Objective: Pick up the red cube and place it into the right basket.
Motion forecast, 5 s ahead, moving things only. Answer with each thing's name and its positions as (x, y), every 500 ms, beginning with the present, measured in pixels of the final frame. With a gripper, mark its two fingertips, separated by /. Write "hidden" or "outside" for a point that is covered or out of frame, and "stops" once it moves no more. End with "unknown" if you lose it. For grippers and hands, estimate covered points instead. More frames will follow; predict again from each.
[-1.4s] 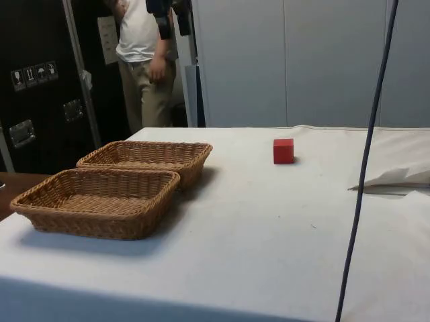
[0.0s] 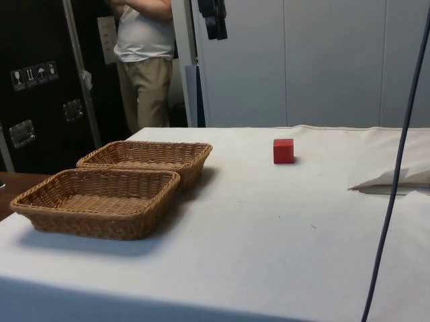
black robot gripper: (213, 38)/(222, 38) (224, 45)/(232, 42) (236, 51)/(242, 46) (247, 59)/(251, 52) (255, 74)/(260, 65) (263, 89)/(268, 79) (270, 103)/(276, 91) (275, 113)/(278, 100) (279, 123)/(281, 110) (283, 132)/(283, 119) (282, 140)/(282, 126)

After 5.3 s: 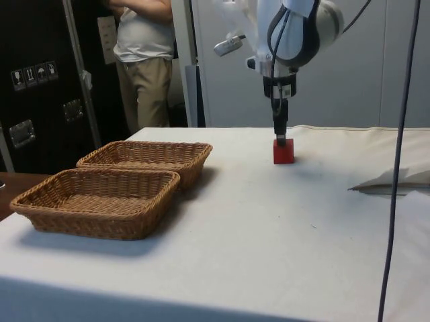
red cube: (284, 151) (284, 151) (283, 152) (283, 154) (278, 148) (272, 135) (261, 121) (240, 105) (219, 101) (197, 108) (174, 115)
black robot gripper: (282, 145)/(282, 130) (281, 151)/(281, 136) (281, 157)/(281, 143) (282, 161)/(282, 152) (277, 156)/(278, 146) (270, 142)/(272, 134) (259, 127)/(261, 120) (238, 111)/(241, 104) (216, 107)/(220, 101) (193, 114)/(199, 108) (171, 121)/(178, 115)

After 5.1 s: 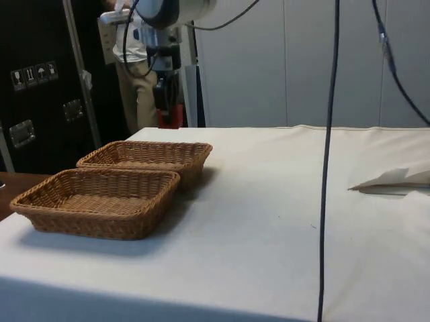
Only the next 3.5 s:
red cube: (170, 117) (161, 136) (153, 155) (150, 157) (148, 158) stops
black robot gripper: (167, 123)/(173, 116) (157, 142)/(165, 134) (148, 161)/(157, 152) (146, 155)/(157, 145) (143, 148)/(157, 137) (143, 136)/(159, 125) (146, 116)/(163, 107) (148, 104)/(165, 96)

